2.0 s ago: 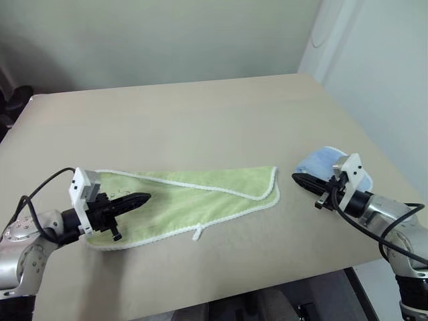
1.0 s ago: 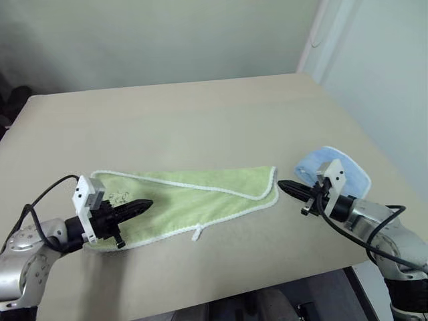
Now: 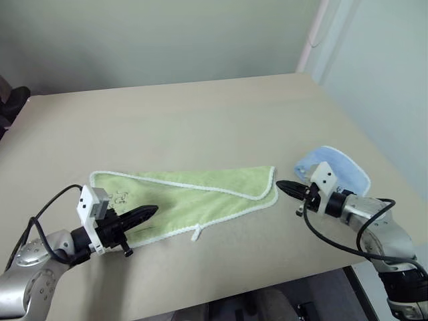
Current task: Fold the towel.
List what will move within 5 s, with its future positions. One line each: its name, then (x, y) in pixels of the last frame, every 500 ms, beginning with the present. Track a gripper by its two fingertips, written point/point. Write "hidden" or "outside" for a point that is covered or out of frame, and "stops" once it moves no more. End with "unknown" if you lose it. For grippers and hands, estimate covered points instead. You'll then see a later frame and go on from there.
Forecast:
left gripper: (158, 207)/(157, 208) (167, 204)/(166, 205) (170, 203)/(169, 205) (173, 203)/(171, 205) (162, 187)/(156, 181) (149, 168)/(137, 152) (133, 159)/(132, 129) (90, 181)/(106, 155) (88, 186)/(102, 168) (102, 179)/(110, 169) (116, 173)/(117, 170)
right gripper: (276, 183)/(277, 183) (265, 202)/(273, 174) (262, 200)/(265, 172) (259, 201)/(257, 174) (260, 195)/(258, 180) (261, 190)/(258, 183) (259, 183)/(257, 179) (258, 183)/(257, 179) (259, 181)/(257, 177) (261, 178)/(260, 174) (263, 175)/(262, 171)

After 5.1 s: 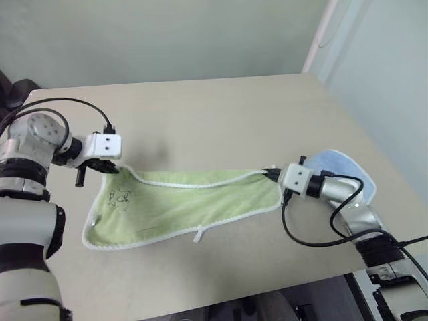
green towel: (175, 202) (200, 170) (214, 146) (211, 170) (205, 189) (203, 191) (210, 161) (206, 184) (201, 192) (204, 191) (205, 190)
left gripper: (118, 172)/(119, 170) (112, 143)/(111, 141) (96, 139)/(95, 137) (96, 168)/(94, 165) (100, 174)/(99, 171) (104, 162)/(103, 159) (109, 147)/(107, 144) (108, 217)/(106, 214) (99, 206)/(97, 203) (119, 184)/(117, 181) (129, 185)/(127, 183)
right gripper: (263, 174)/(263, 170) (299, 138)/(302, 136) (315, 132)/(318, 130) (309, 165)/(312, 163) (299, 190)/(303, 188) (296, 189)/(300, 187) (310, 142)/(313, 140) (307, 179)/(310, 177) (301, 186)/(303, 184) (293, 165)/(295, 164) (289, 168)/(291, 166)

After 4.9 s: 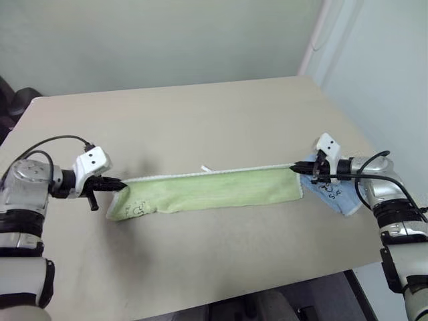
green towel: (205, 191) (205, 190) (205, 189) (205, 189) (205, 189) (205, 188) (202, 187) (205, 187) (217, 186) (211, 187) (206, 188)
left gripper: (128, 186)/(126, 184) (132, 181)/(131, 179) (137, 186)/(126, 170) (104, 137)/(82, 129) (160, 167)/(146, 154) (185, 178)/(172, 164) (195, 181)/(183, 166) (200, 186)/(189, 170) (199, 187)/(188, 171) (196, 186)/(185, 171) (193, 185)/(181, 170)
right gripper: (290, 168)/(292, 166) (287, 169)/(289, 168) (287, 166)/(298, 150) (302, 162)/(314, 154) (292, 181)/(296, 185) (291, 190)/(297, 198) (285, 179)/(292, 191) (287, 179)/(290, 182) (296, 173)/(299, 175) (271, 171)/(273, 172) (245, 169)/(247, 169)

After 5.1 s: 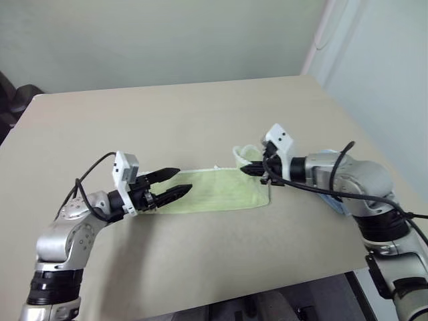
green towel: (205, 189) (202, 189) (201, 189) (200, 189) (197, 190) (194, 191) (189, 193) (189, 193) (195, 189) (199, 187) (200, 187)
left gripper: (193, 185)/(181, 170) (184, 183)/(172, 172) (178, 179)/(167, 173) (162, 175)/(155, 174) (134, 183)/(135, 188) (131, 194)/(133, 200) (131, 198)/(133, 204) (118, 205)/(120, 211) (124, 196)/(124, 203) (128, 187)/(126, 205) (142, 191)/(142, 199)
right gripper: (240, 169)/(242, 168) (233, 170)/(239, 166) (234, 167)/(244, 158) (235, 162)/(246, 152) (233, 157)/(237, 152) (233, 156)/(239, 151) (238, 154)/(243, 150) (238, 154)/(243, 150) (243, 150)/(249, 147) stops

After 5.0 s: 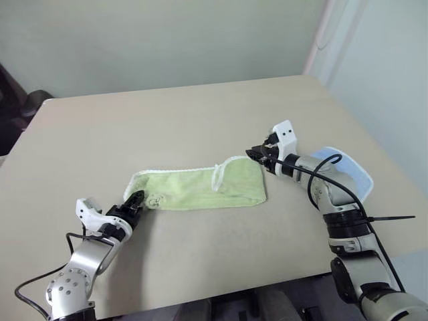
green towel: (200, 187) (200, 185) (209, 181) (231, 181) (232, 183) (234, 185) stops
left gripper: (142, 191)/(142, 199) (145, 180)/(145, 184) (177, 165)/(177, 167) (242, 169)/(241, 171) (255, 177)/(251, 175) (262, 177)/(246, 168) (249, 160)/(229, 152) (215, 155)/(214, 156) (214, 167)/(212, 168) (213, 168)/(212, 169) (193, 168)/(190, 171)
right gripper: (245, 151)/(251, 148) (246, 151)/(251, 148) (256, 149)/(263, 145) (275, 143)/(282, 140) (279, 143)/(286, 141) (279, 140)/(286, 139) (279, 140)/(286, 138) (260, 142)/(261, 142) (257, 155)/(258, 154) (257, 169)/(259, 168) (261, 150)/(276, 141)

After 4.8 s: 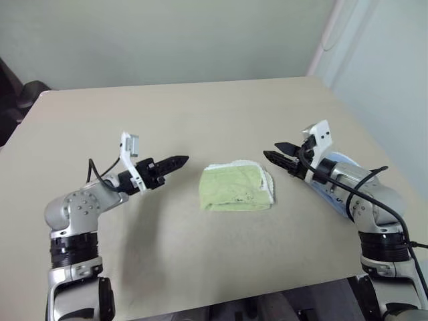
green towel: (237, 185) (237, 185) (243, 186) (252, 186) (248, 180) (186, 149) (71, 131) (58, 122) (80, 155) (81, 166) (80, 167)
left gripper: (189, 157)/(187, 159) (200, 185)/(194, 189) (229, 185)/(218, 191) (242, 191)/(237, 193) (236, 182)/(233, 184) (178, 147)/(176, 150) (65, 125)/(66, 130) (55, 115)/(56, 121) (83, 157)/(84, 162) (87, 168)/(88, 180) (108, 209)/(104, 221)
right gripper: (263, 152)/(274, 144) (258, 148)/(278, 136) (257, 145)/(277, 134) (257, 145)/(278, 134) (256, 145)/(277, 134) (257, 145)/(277, 134) (250, 144)/(269, 133) (242, 145)/(261, 133) (246, 148)/(264, 136) (246, 147)/(264, 135) (252, 146)/(272, 135)

